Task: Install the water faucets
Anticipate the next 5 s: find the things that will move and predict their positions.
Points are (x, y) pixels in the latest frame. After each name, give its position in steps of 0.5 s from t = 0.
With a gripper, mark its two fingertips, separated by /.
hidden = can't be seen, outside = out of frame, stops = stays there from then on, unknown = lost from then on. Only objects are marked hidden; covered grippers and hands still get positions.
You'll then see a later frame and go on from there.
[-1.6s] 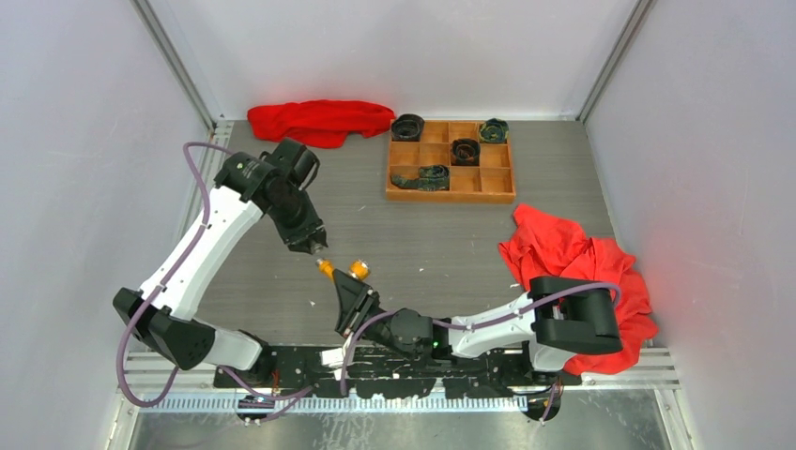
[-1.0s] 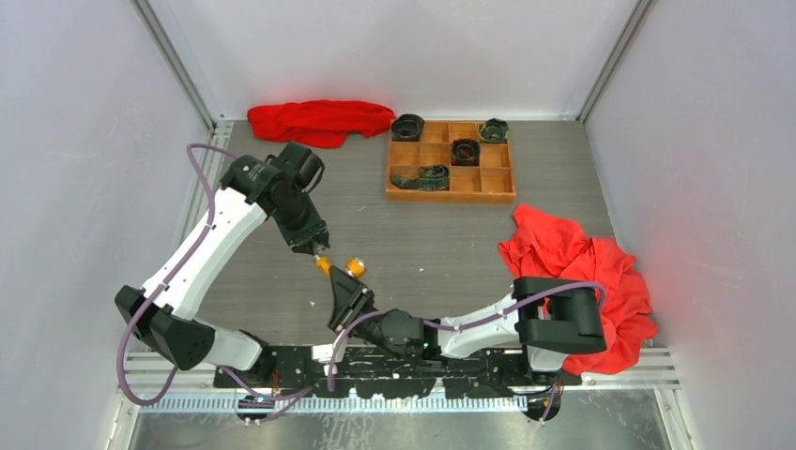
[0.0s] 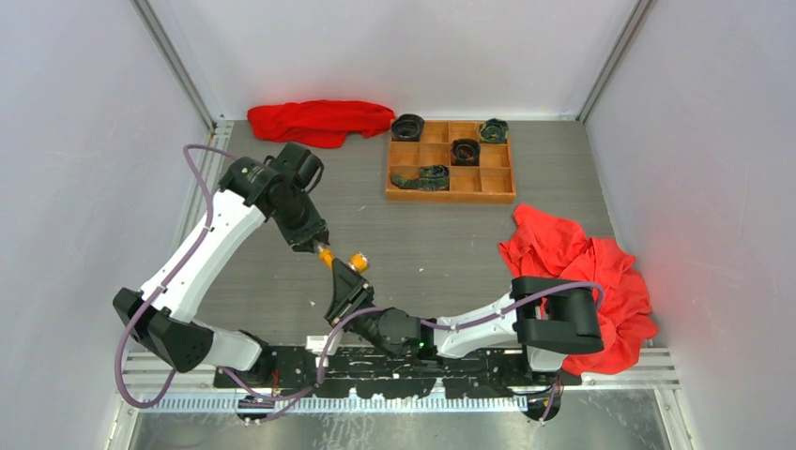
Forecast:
robot's right gripper: (334, 263)/(332, 259) (333, 261)/(332, 256) (329, 263)/(331, 256) (326, 259)/(333, 250) (332, 252)/(341, 243) (332, 252)/(341, 244) (334, 250)/(342, 242) (332, 254)/(340, 246) (328, 265)/(334, 254) (331, 266)/(336, 255) (333, 260)/(339, 249)

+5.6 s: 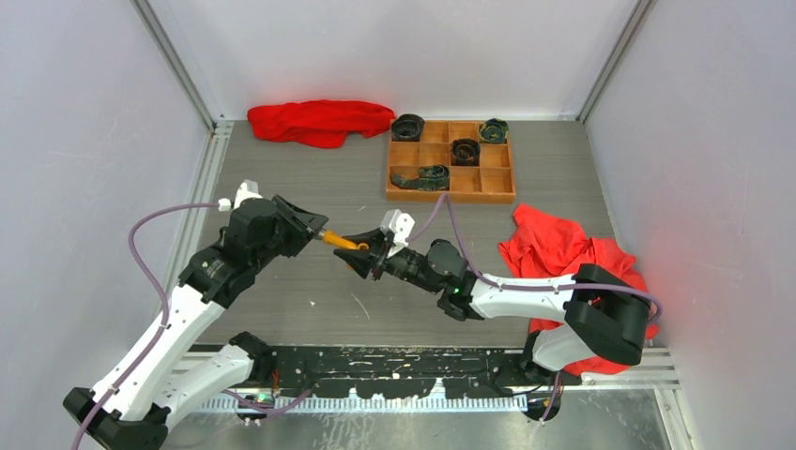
orange plastic faucet: (345, 242) (345, 253) (349, 258) (352, 263) (353, 262) (348, 246) (338, 237) (333, 237) (333, 246) (333, 255) (333, 256)
silver metal pipe fitting: (306, 226) (309, 220) (316, 217) (321, 219) (315, 214) (303, 203) (294, 198) (292, 202) (296, 213) (299, 225) (300, 227)
robot's left gripper: (317, 228)/(325, 219) (317, 230)/(325, 220) (332, 218)/(337, 211) (336, 224)/(340, 218) (328, 211)/(331, 208) (319, 200)/(321, 196) (301, 195)/(304, 188) (308, 220)/(312, 211) (304, 225)/(310, 217) (308, 228)/(313, 220) (310, 232)/(315, 223)
robot's right gripper: (333, 251)/(339, 241) (334, 254)/(339, 242) (333, 283)/(344, 244) (352, 260)/(373, 234) (375, 251)/(387, 253) (359, 253)/(360, 257) (356, 276)/(374, 255) (355, 280)/(378, 245) (356, 271)/(380, 236) (340, 289)/(363, 248) (327, 277)/(347, 250)

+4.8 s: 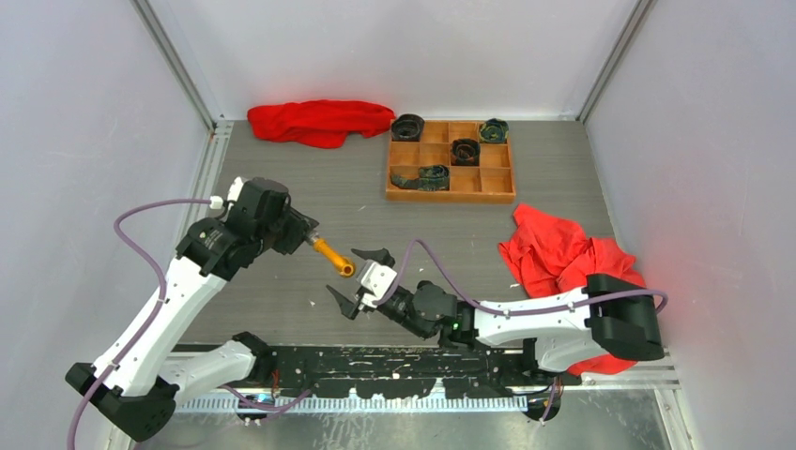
orange plastic faucet: (333, 257) (333, 255) (339, 250) (341, 242) (343, 235) (347, 228) (354, 222) (359, 217) (362, 214) stops
silver metal pipe fitting: (300, 227) (300, 227) (297, 220) (297, 214) (297, 209) (301, 202) (308, 195) (314, 188) (317, 182) (318, 178) (318, 175)
robot's left gripper: (308, 231)/(314, 223) (311, 232)/(316, 224) (313, 224)/(316, 216) (308, 208)/(311, 201) (306, 206)/(309, 200) (307, 204)/(310, 198) (310, 209)/(319, 191) (315, 217)/(328, 196) (338, 218)/(351, 200) (336, 196)/(344, 188) (337, 187)/(341, 182)
robot's right gripper: (328, 284)/(350, 250) (332, 263)/(339, 255) (337, 253)/(344, 246) (338, 240)/(343, 234) (339, 233)/(343, 231) (343, 229)/(346, 228) (351, 226)/(353, 226) (364, 211)/(363, 213) (364, 209)/(363, 212) stops

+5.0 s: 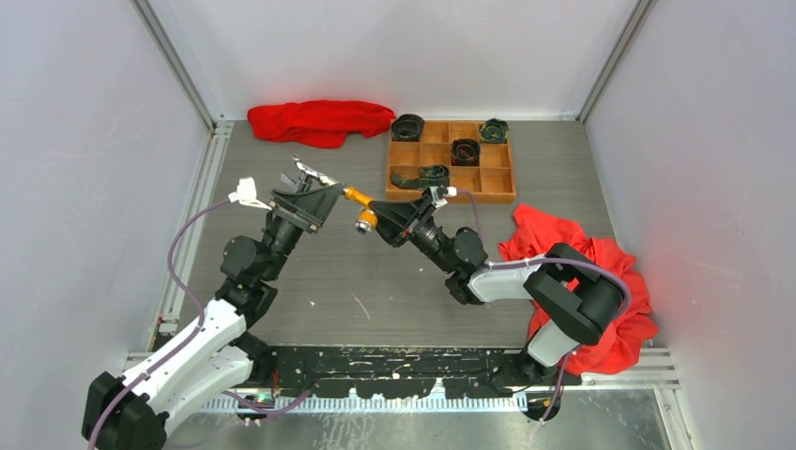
orange plastic faucet: (364, 210) (364, 210) (362, 210) (352, 206) (352, 215) (357, 232) (356, 234) (357, 229) (358, 218) (360, 211) (359, 211)
silver metal pipe fitting: (318, 175) (317, 175) (311, 180) (300, 178) (305, 185) (320, 198) (321, 199) (320, 198) (317, 195) (309, 197) (305, 196)
robot's left gripper: (336, 187)/(339, 182) (334, 187)/(335, 185) (327, 189)/(328, 187) (309, 190)/(310, 185) (327, 208)/(329, 203) (331, 211)/(334, 206) (330, 213)/(334, 208) (331, 212)/(334, 207) (331, 210)/(333, 205) (328, 208)/(329, 203) (321, 205)/(323, 201)
robot's right gripper: (368, 203)/(364, 209) (368, 204)/(363, 209) (368, 198)/(354, 217) (389, 231)/(386, 239) (376, 285)/(399, 247) (360, 261)/(381, 227) (347, 244)/(361, 221) (347, 234)/(357, 220) (346, 226)/(356, 215) (356, 208)/(356, 208) (359, 204)/(352, 214)

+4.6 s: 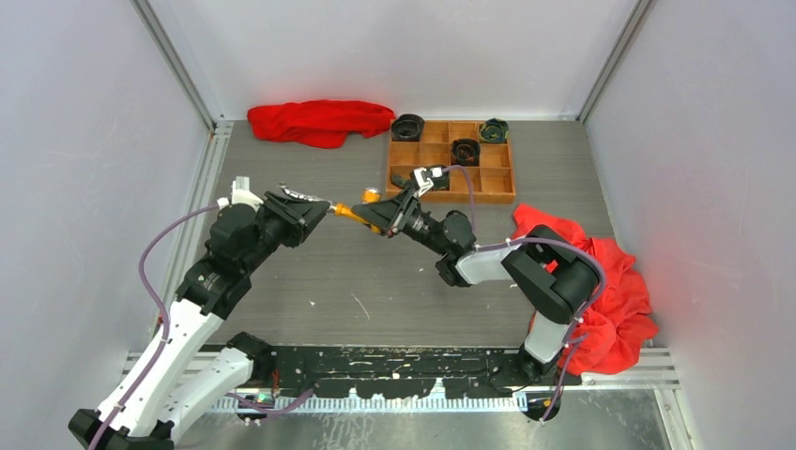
orange plastic faucet: (361, 210) (358, 211) (360, 217) (365, 223) (367, 226) (363, 225) (361, 225) (364, 229) stops
robot's right gripper: (353, 207)/(351, 210) (367, 209)/(359, 218) (392, 235)/(411, 214) (366, 265)/(381, 227) (361, 233)/(370, 216) (359, 230)/(364, 220) (353, 221)/(352, 225) (380, 212)/(370, 232) (394, 223)/(411, 214) (382, 274)/(398, 232) (370, 258)/(374, 237)

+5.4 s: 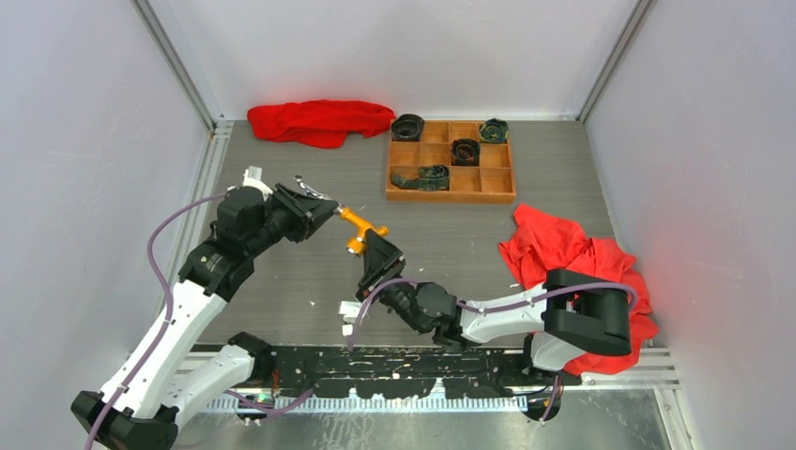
orange plastic faucet: (362, 230) (355, 211) (356, 209) (362, 221) stops
robot's left gripper: (333, 210)/(336, 205) (328, 198)/(330, 193) (323, 197)/(325, 192) (333, 206)/(335, 202) (334, 209)/(336, 204) stops
robot's right gripper: (363, 238)/(365, 230) (358, 220)/(364, 210) (358, 213)/(357, 217) (376, 207)/(395, 204) (353, 261)/(378, 223) (358, 247)/(374, 216) (357, 232)/(362, 224) (352, 244)/(356, 237) (363, 227)/(387, 198) (354, 240)/(373, 213) (366, 222)/(372, 213)

